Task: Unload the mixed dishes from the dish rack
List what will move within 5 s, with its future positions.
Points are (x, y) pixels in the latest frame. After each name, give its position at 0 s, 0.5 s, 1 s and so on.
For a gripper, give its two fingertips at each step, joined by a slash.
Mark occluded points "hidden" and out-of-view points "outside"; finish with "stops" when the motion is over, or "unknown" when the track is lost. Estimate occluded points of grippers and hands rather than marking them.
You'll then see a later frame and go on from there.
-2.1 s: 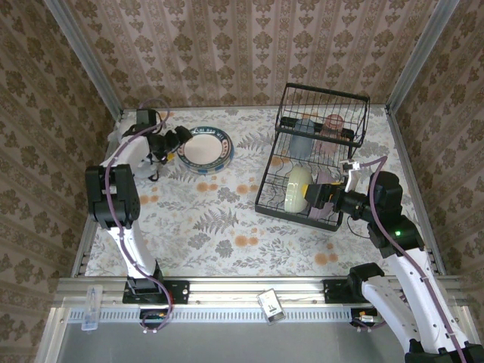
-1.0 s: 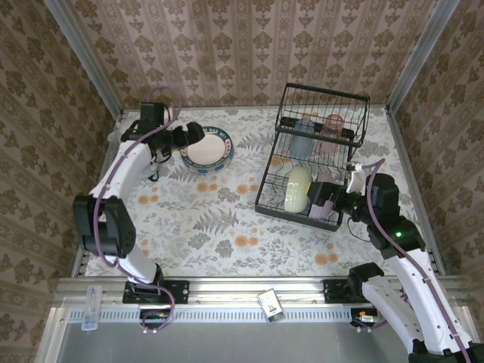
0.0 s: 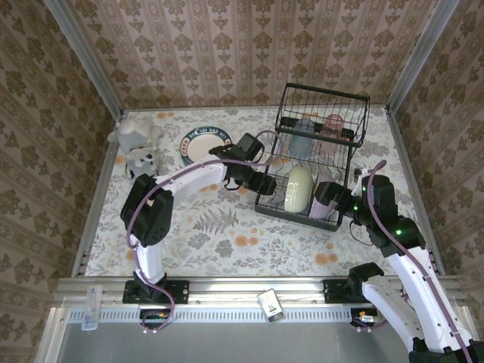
robot's left gripper: (254, 183)/(271, 190) (256, 186)/(261, 187) (256, 186)/(257, 186) (251, 189)/(252, 189) (258, 190)/(259, 190) (262, 190)/(262, 190) stops
robot's right gripper: (319, 188)/(342, 198) (317, 192)/(341, 202) (313, 194)/(338, 204) (307, 193)/(333, 201) (308, 189)/(334, 198) (316, 187)/(342, 196) (319, 186)/(343, 195) (318, 187)/(344, 196) (317, 188)/(342, 194) stops

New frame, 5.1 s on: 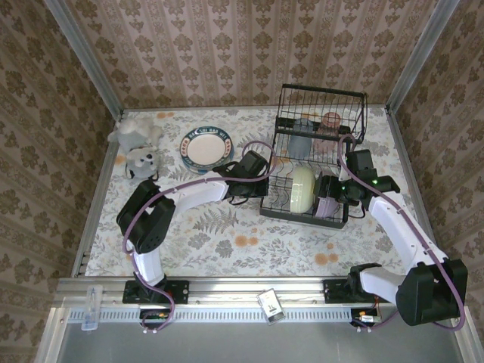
purple bowl: (327, 195) (330, 195) (332, 195) (334, 194) (334, 195) (334, 195) (335, 195) (335, 195) (335, 194) (334, 193) (338, 188)
robot's left gripper: (264, 190)/(265, 190) (265, 190)/(265, 190) (263, 192)/(267, 192) (255, 201)/(270, 201) (245, 182)/(269, 182) (238, 177)/(261, 177) (239, 178)/(262, 178) (238, 184)/(261, 184) stops
robot's right gripper: (318, 189)/(338, 194) (320, 189)/(341, 194) (324, 185)/(344, 190) (326, 184)/(346, 189) (328, 183)/(347, 189) (338, 179)/(341, 180) (348, 184)/(367, 189) (351, 185)/(365, 188) (353, 188)/(362, 189) (358, 190)/(360, 190) (362, 184)/(364, 185)

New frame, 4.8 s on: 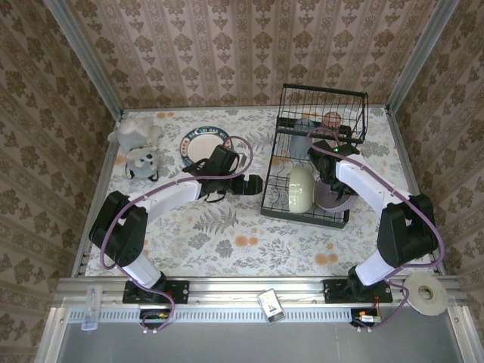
purple bowl: (336, 191) (342, 185) (349, 181) (339, 178) (306, 176) (292, 176) (291, 175) (288, 172) (256, 162) (237, 177) (219, 192)
robot's left gripper: (236, 187)/(259, 187) (236, 187)/(259, 187) (233, 183)/(257, 184) (213, 167)/(237, 166) (236, 159)/(258, 167) (257, 161)/(276, 172) (265, 165)/(272, 169) (267, 165)/(269, 165) (233, 158)/(235, 159) (182, 181)/(184, 181) (185, 205)/(187, 205)
robot's right gripper: (359, 188)/(361, 188) (368, 180)/(370, 180) (379, 175)/(381, 175) (380, 172)/(382, 173) (329, 171)/(331, 171) (317, 169)/(319, 169) (316, 168)/(318, 168) (311, 166)/(318, 165) (307, 164)/(340, 162) (312, 176)/(343, 176) (300, 182)/(331, 180)

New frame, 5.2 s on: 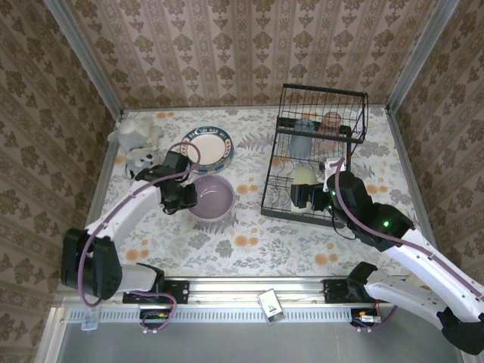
purple bowl: (211, 198) (216, 188) (217, 182) stops
robot's left gripper: (190, 203)/(191, 203) (197, 194)/(198, 193) (198, 190)/(200, 189) (198, 183)/(199, 183) (200, 186)/(201, 185) (189, 179)/(212, 171) (184, 158)/(209, 152) (222, 177)/(243, 180) (240, 188)/(259, 192) (243, 189)/(261, 192) (244, 191)/(262, 194)
robot's right gripper: (296, 185)/(325, 181) (294, 184)/(324, 179) (294, 184)/(324, 179) (294, 186)/(324, 181) (294, 189)/(324, 184) (296, 188)/(327, 185) (296, 185)/(326, 184) (293, 185)/(323, 186) (294, 185)/(321, 189) (293, 187)/(318, 191) (294, 186)/(315, 190)

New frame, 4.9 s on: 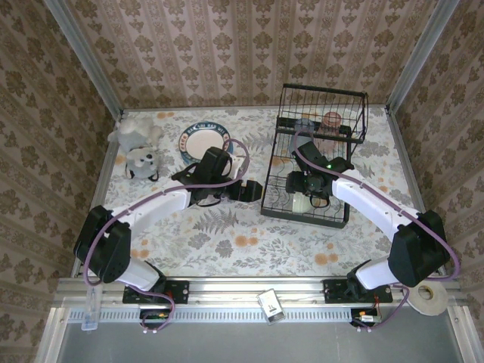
robot's left gripper: (244, 190)/(261, 193) (253, 200)/(269, 204) (259, 209)/(273, 212) (261, 209)/(274, 211) (262, 208)/(275, 210) (262, 208)/(275, 210) (262, 208)/(275, 210) (262, 208)/(275, 210) (259, 204)/(271, 205) stops
robot's right gripper: (294, 187)/(315, 190) (294, 186)/(315, 190) (295, 187)/(317, 190) (298, 188)/(319, 190) (299, 188)/(319, 189) (292, 183)/(319, 186) (294, 176)/(323, 180) (298, 181)/(326, 187) (298, 186)/(320, 191) stops

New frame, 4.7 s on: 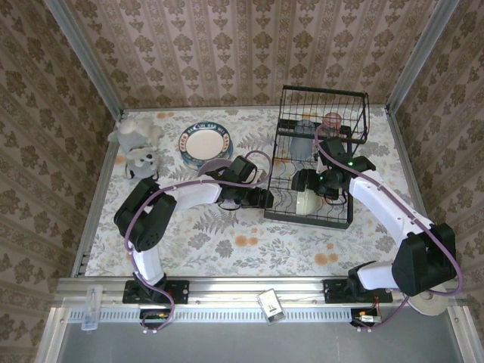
pale green bowl: (309, 191) (307, 191) (307, 191) (311, 191) (308, 187) (306, 183) (302, 178) (298, 169) (294, 162) (294, 162) (285, 162)
robot's left gripper: (261, 204)/(272, 204) (261, 205)/(272, 205) (261, 205)/(272, 205) (261, 205)/(272, 205) (261, 198)/(276, 198) (255, 175)/(270, 175) (261, 172)/(273, 171) (266, 168)/(277, 166) (271, 170)/(280, 168) (281, 168)/(282, 168) (276, 168)/(277, 167)
robot's right gripper: (296, 187)/(317, 192) (296, 187)/(317, 192) (294, 188)/(316, 192) (300, 186)/(322, 189) (305, 180)/(327, 185) (305, 178)/(323, 185) (304, 171)/(318, 180) (304, 162)/(314, 172) (305, 158)/(312, 168) (305, 158)/(313, 167) (306, 158)/(316, 168)

